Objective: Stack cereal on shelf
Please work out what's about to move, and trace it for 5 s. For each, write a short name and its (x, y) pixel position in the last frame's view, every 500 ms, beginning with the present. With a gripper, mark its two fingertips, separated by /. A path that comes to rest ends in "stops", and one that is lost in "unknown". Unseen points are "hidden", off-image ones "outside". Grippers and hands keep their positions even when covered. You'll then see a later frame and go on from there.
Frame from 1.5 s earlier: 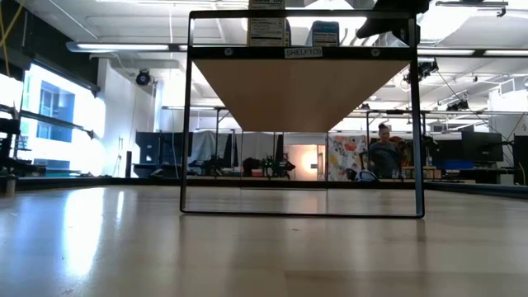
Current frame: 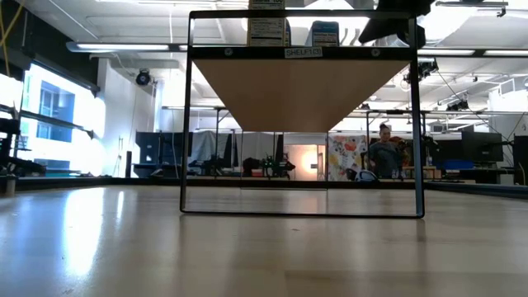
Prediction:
yellow cereal box: hidden hidden hidden (360, 2) (360, 2) (361, 3) (363, 4) (363, 5) (360, 8) (356, 11) (349, 16)
robot's right gripper: (360, 40)/(360, 40) (362, 43)/(362, 43) (362, 41)/(362, 41) outside outside outside outside outside outside (394, 0)/(394, 0) (381, 19)/(381, 19)

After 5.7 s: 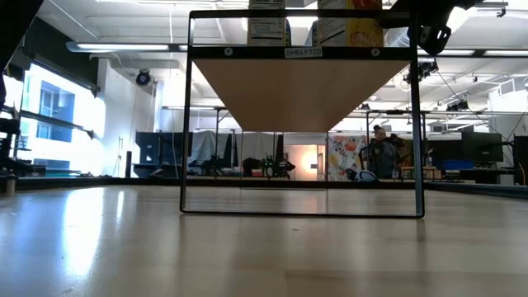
robot's left gripper: outside outside outside outside outside outside outside outside outside outside (117, 14)/(116, 14)
robot's right gripper: (381, 25)/(381, 25) (377, 30)/(377, 30) (369, 35)/(369, 35) (366, 31)/(366, 31) (351, 42)/(351, 42) (352, 31)/(352, 31) (355, 21)/(355, 21) (358, 15)/(358, 15) outside (395, 8)/(395, 8) (422, 50)/(422, 50)

